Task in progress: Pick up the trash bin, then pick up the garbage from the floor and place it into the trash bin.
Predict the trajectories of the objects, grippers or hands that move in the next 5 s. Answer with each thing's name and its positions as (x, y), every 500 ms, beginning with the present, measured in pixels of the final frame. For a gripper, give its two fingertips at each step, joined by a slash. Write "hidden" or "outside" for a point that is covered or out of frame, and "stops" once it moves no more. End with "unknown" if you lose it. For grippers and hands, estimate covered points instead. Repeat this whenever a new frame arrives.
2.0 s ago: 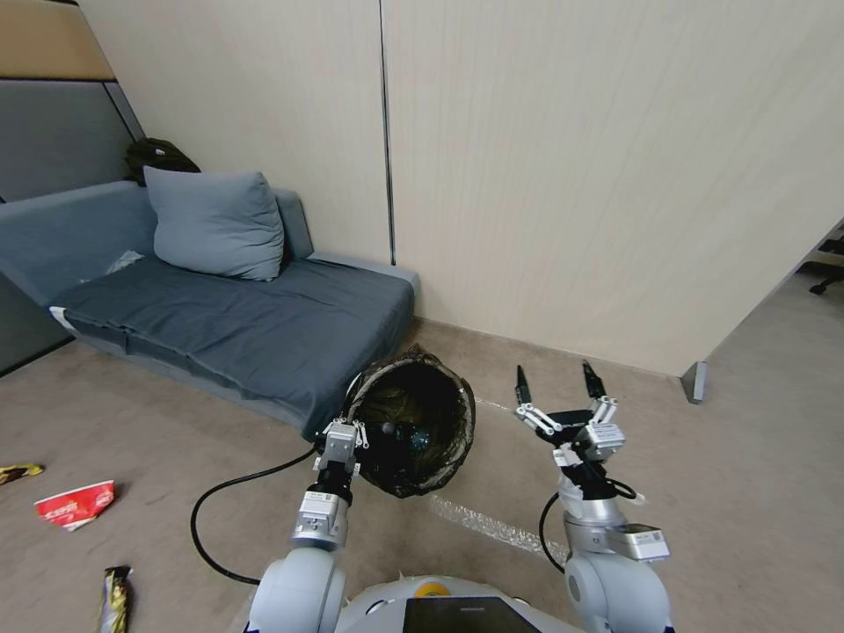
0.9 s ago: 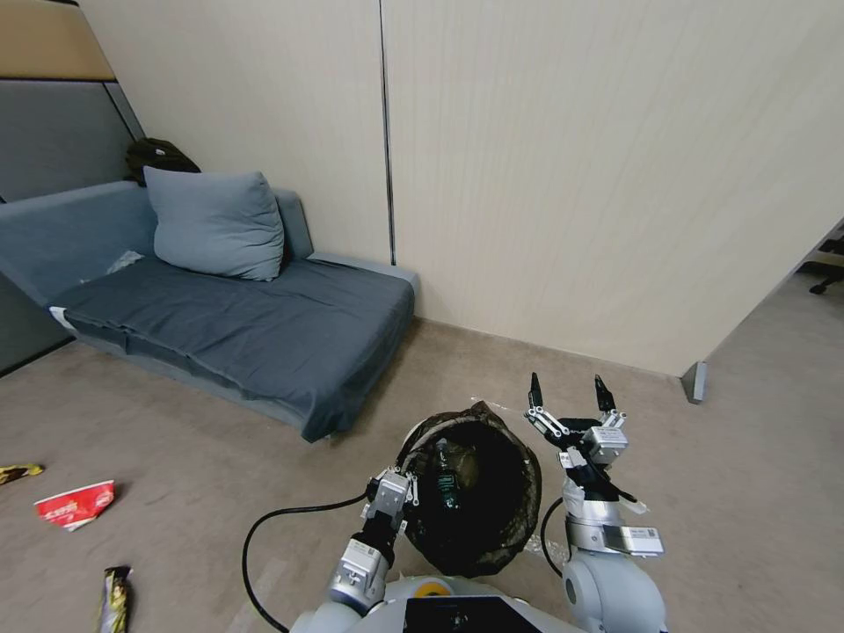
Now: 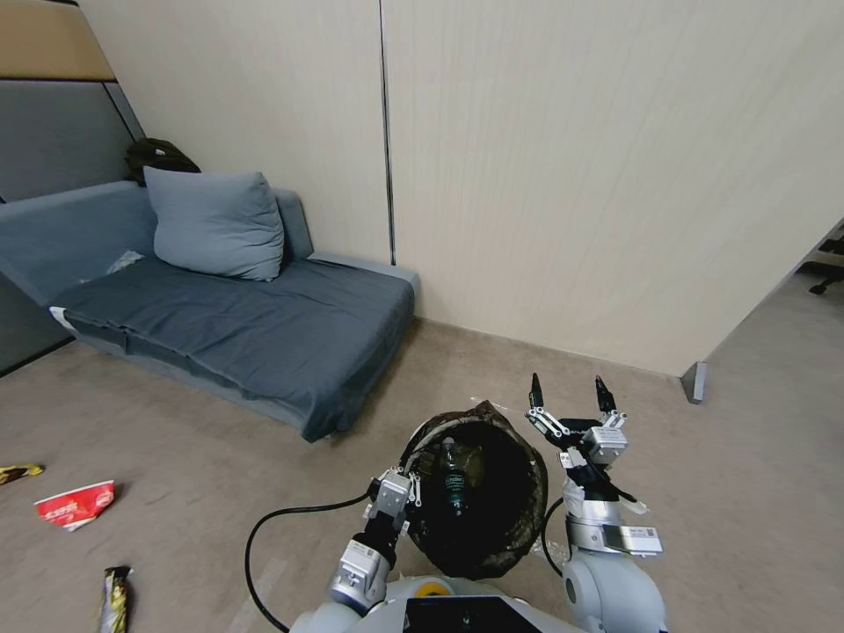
trash bin with black liner: (473, 491) (471, 489) (468, 487) (463, 485) (460, 483) stops
gold and brown snack wrapper: (115, 611) (136, 588) (174, 552) (237, 494) (301, 448) (356, 428) (409, 422) (460, 427) (512, 431) (529, 438) (529, 438)
flattened red paper cup: (75, 505) (106, 483) (155, 451) (233, 405) (310, 369) (375, 356) (437, 357) (497, 366) (558, 376) (580, 385) (580, 385)

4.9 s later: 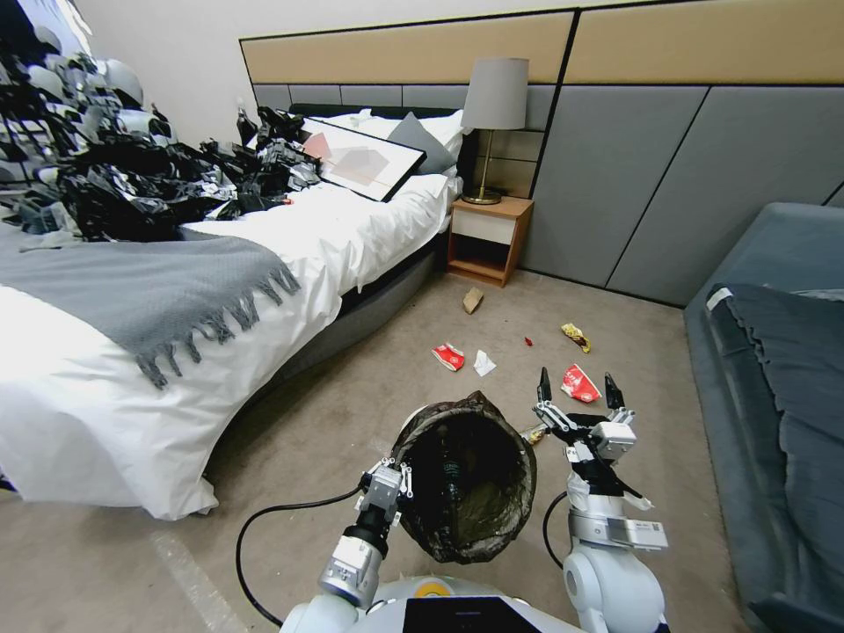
trash bin with black liner: (464, 479) (452, 469) (447, 464) (445, 462) (442, 460) stops
gold and brown snack wrapper: (529, 438) (529, 438) (529, 440) (532, 450) (536, 464) (539, 476) stops
flattened red paper cup: (580, 385) (580, 385) (581, 386) (587, 394) (592, 404) (598, 413) stops
robot's left gripper: (410, 440)/(410, 440) (398, 433)/(399, 433) (393, 429)/(394, 430) (392, 429)/(393, 429) (389, 426)/(390, 427) stops
robot's right gripper: (603, 374)/(543, 370) (627, 377)/(564, 370) (626, 380)/(564, 372) (626, 380)/(564, 373) (627, 380)/(565, 373) (629, 379)/(566, 371) (629, 366)/(567, 360) (577, 390)/(534, 382) (551, 436)/(515, 426) (555, 467)/(519, 457) (557, 476)/(522, 466)

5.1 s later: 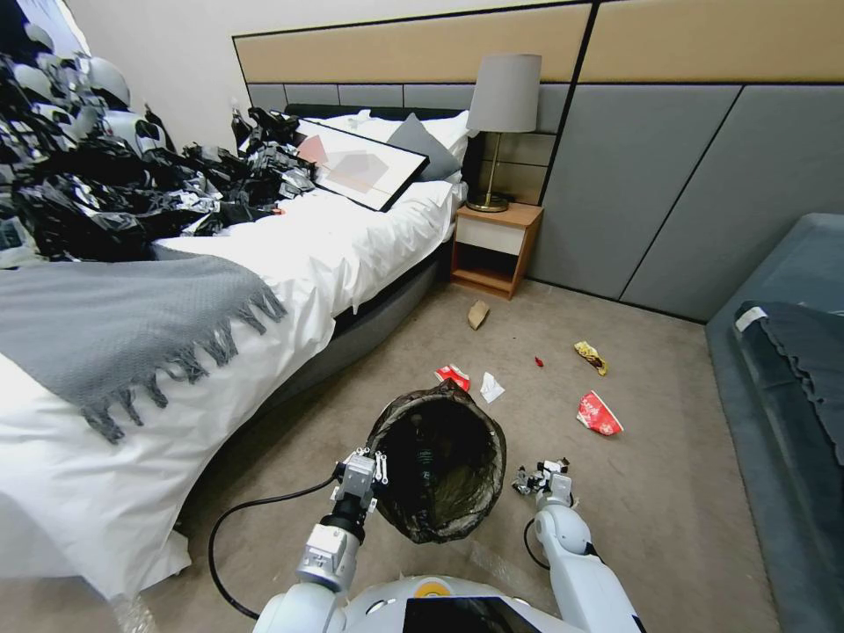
gold and brown snack wrapper: (539, 476) (539, 476) (543, 477) (546, 480) (548, 476) (549, 464) (550, 451) (549, 447) (552, 426) (534, 398) (510, 369)
robot's right gripper: (557, 478)/(522, 467) (552, 483)/(518, 472) (546, 483)/(524, 475) (537, 477)/(533, 476) (537, 475)/(537, 475) (540, 460)/(540, 460) (539, 456)/(539, 456) (538, 456)/(538, 455) (540, 439)/(540, 439) (538, 390)/(538, 390) (510, 362)/(510, 362)

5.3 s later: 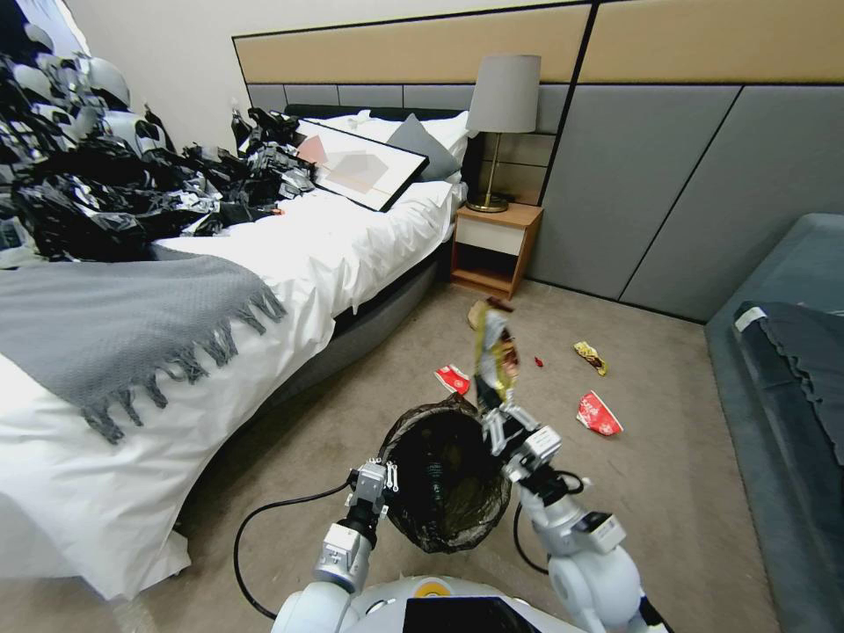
gold and brown snack wrapper: (496, 352) (464, 387) (437, 420) (435, 443) (433, 459) (433, 464) (429, 465) (427, 465) (430, 464) stops
robot's right gripper: (472, 381)/(471, 381) (429, 421)/(429, 421) (422, 445)/(421, 445) (421, 465)/(421, 465) (429, 457)/(410, 473) (443, 451)/(401, 487) (499, 405)/(445, 428) (609, 403)/(544, 399) (618, 427)/(557, 418) (620, 433)/(560, 423) (618, 434)/(559, 423)

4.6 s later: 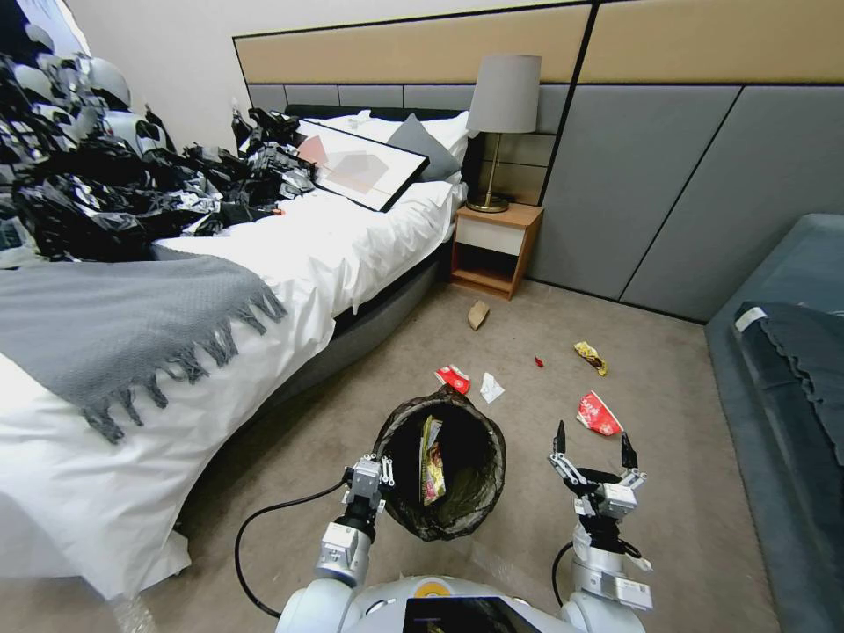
flattened red paper cup: (599, 414) (599, 414) (606, 430) (614, 443) (625, 462) (636, 482) (650, 505) (656, 514) (661, 522) stops
robot's right gripper: (620, 434)/(560, 423) (619, 434)/(560, 423) (619, 435)/(561, 424) (620, 436)/(562, 424) (621, 436)/(563, 425) (621, 437)/(563, 425) (622, 438)/(563, 426) (622, 437)/(563, 426) (639, 427)/(576, 417) (665, 405)/(601, 398) (657, 414)/(608, 414)

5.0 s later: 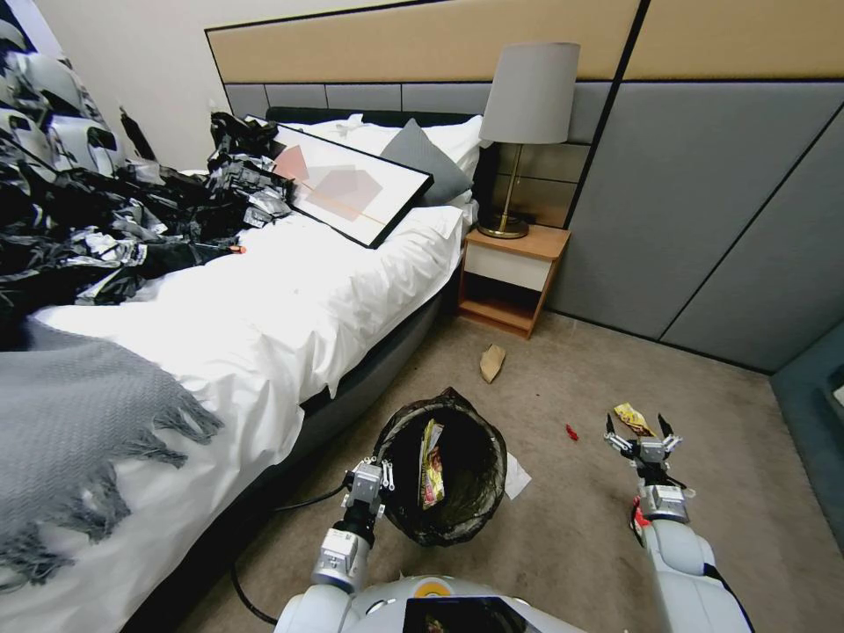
flattened red paper cup: (665, 527) (665, 527) (665, 527) (674, 532) (672, 536) (665, 538) (658, 537) (656, 536) (657, 533) (652, 497) (639, 415)
robot's right gripper: (657, 414)/(608, 414) (661, 463)/(619, 468) (686, 496)/(642, 498) (703, 506)/(657, 508) (682, 514)/(638, 515) (656, 521)/(615, 521) (651, 519)/(618, 520) (631, 516)/(621, 517) (627, 513)/(626, 513) (640, 475)/(638, 475) (645, 381)/(644, 381)

